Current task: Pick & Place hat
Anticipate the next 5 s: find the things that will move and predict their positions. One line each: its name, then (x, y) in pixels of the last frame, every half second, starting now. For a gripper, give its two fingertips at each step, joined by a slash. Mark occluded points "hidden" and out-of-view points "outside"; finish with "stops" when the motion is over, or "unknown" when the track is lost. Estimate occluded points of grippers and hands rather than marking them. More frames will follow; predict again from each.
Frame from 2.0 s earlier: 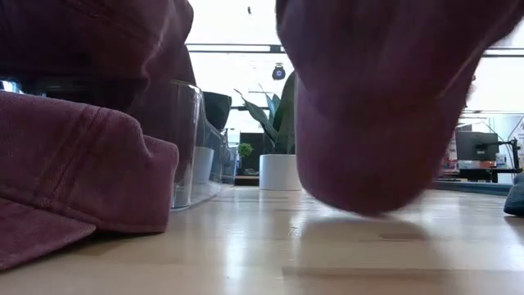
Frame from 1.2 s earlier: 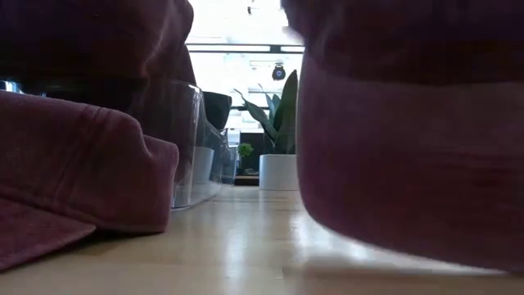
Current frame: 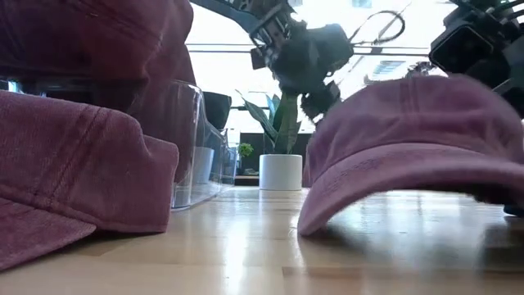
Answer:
maroon baseball cap: (422, 147) (413, 148) (408, 149) (409, 149) (413, 149) (430, 146) (437, 143) (406, 105) (367, 59) (279, 56) (204, 52)
robot's left gripper: (336, 82)/(323, 61) (344, 68)/(333, 52) (388, 59)/(382, 40) (393, 102)/(385, 60) (412, 78)/(393, 17) (445, 50)/outside (451, 43)/(447, 17) outside outside outside outside
robot's right gripper: (522, 90)/(475, 119) outside/(478, 73) (482, 82)/(445, 105) (483, 81)/(446, 104) (484, 81)/(446, 105) (484, 82)/(447, 105) (484, 82)/(447, 105) outside/(494, 73) outside/(522, 36) outside/(506, 47) outside/(501, 51)

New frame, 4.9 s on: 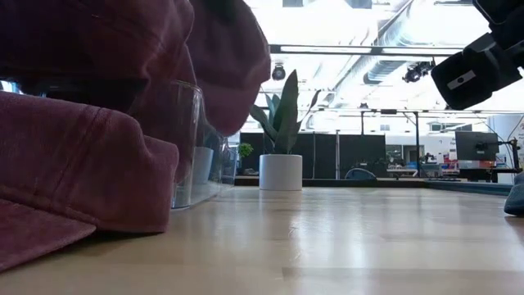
maroon baseball cap: (209, 53) (184, 49) (160, 66) (143, 58) (126, 51) (125, 49) (125, 49) (123, 48) (119, 45) (113, 37) (106, 29)
maroon baseball cap: (78, 174) (78, 174) (78, 174) (78, 174) (78, 174) (78, 174) (78, 174) (77, 173) (74, 173) (70, 172) (65, 170)
stack of maroon caps: (97, 74) (97, 74) (97, 74) (96, 74) (94, 74) (94, 74) (94, 74) (93, 73) (90, 70) (86, 66) (82, 61)
robot's left gripper: (225, 2)/(225, 2) outside (166, 25)/(166, 25) outside outside outside outside (102, 18)/(101, 17) outside outside outside
robot's right gripper: outside/(502, 49) outside/(501, 51) outside/(501, 51) outside/(488, 49) outside/(485, 50) outside/(479, 52) outside/(479, 52) outside/(479, 55) outside/(479, 56) outside/(477, 57) outside/(477, 61)

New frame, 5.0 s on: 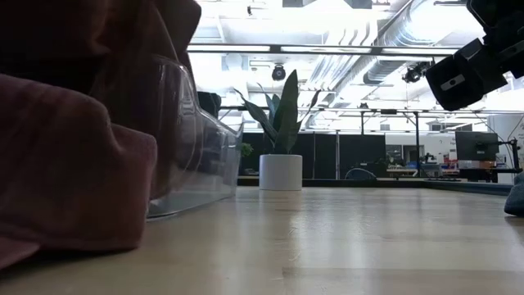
maroon baseball cap: (106, 29) (110, 34) (113, 41) (113, 41) (113, 41) (111, 43) (110, 44) (110, 44) (109, 46) (106, 54) (104, 59)
clear plastic cap holder: (115, 139) (115, 139) (115, 139) (115, 139) (115, 139) (111, 140) (108, 141) (108, 141) (107, 142) (102, 145) (97, 147)
stack of maroon caps: (82, 61) (82, 61) (85, 61) (85, 61) (85, 61) (87, 63) (88, 64) (88, 64) (88, 65) (89, 72) (90, 76)
robot's left gripper: outside (70, 19)/(70, 19) outside outside outside (114, 3)/(114, 3) outside outside outside outside outside
robot's right gripper: outside/(477, 61) outside/(477, 62) outside/(476, 62) (418, 74)/(400, 87) (286, 163)/(286, 163) (232, 146)/(232, 146) (261, 137)/(261, 137) (273, 121)/(272, 121) (242, 105)/(242, 105) (175, 142)/(175, 142) (180, 153)/(180, 153)

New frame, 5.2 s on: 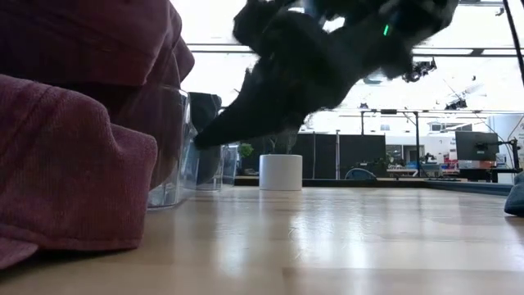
blue baseball cap: (517, 197) (517, 197) (517, 197) (499, 192) (432, 137) (396, 135) (397, 163) (399, 171) (401, 174) (403, 176) (406, 173)
robot's right gripper: (200, 143)/(200, 143) (406, 86)/(406, 86) outside outside (419, 109)/(418, 110) (398, 131)/(396, 132) (439, 56)/(390, 94) (421, 139)/(394, 150) (433, 113)/(405, 116) outside/(497, 152) (469, 212)/(415, 169)

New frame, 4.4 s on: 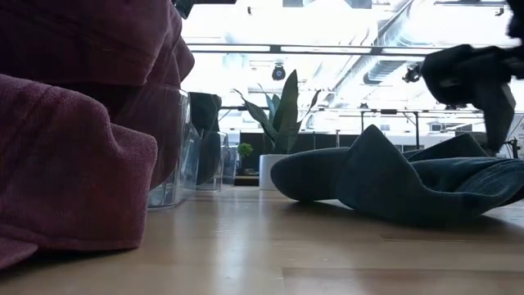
blue baseball cap: (403, 177) (406, 174) (409, 170) (419, 170) (426, 179) (414, 171) (404, 138) (393, 105) (373, 104) (367, 102) (366, 100)
robot's right gripper: outside/(501, 149) (513, 221)/(438, 177) (457, 203)/(440, 196) outside/(487, 172) outside (472, 168)/(456, 163) (480, 127)/(462, 133) (437, 62)/(422, 75) outside/(372, 12) outside/(373, 7) outside

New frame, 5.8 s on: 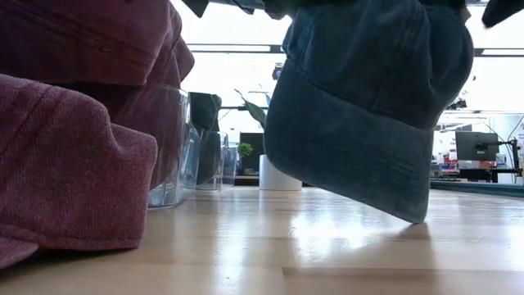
blue baseball cap: (368, 100) (395, 90) (446, 107) (431, 102) (400, 84) (380, 96) (377, 102) (404, 96) (436, 88) (439, 119) (437, 127)
robot's right gripper: (489, 23)/(440, 39) outside outside outside outside outside outside/(506, 89) outside outside outside outside

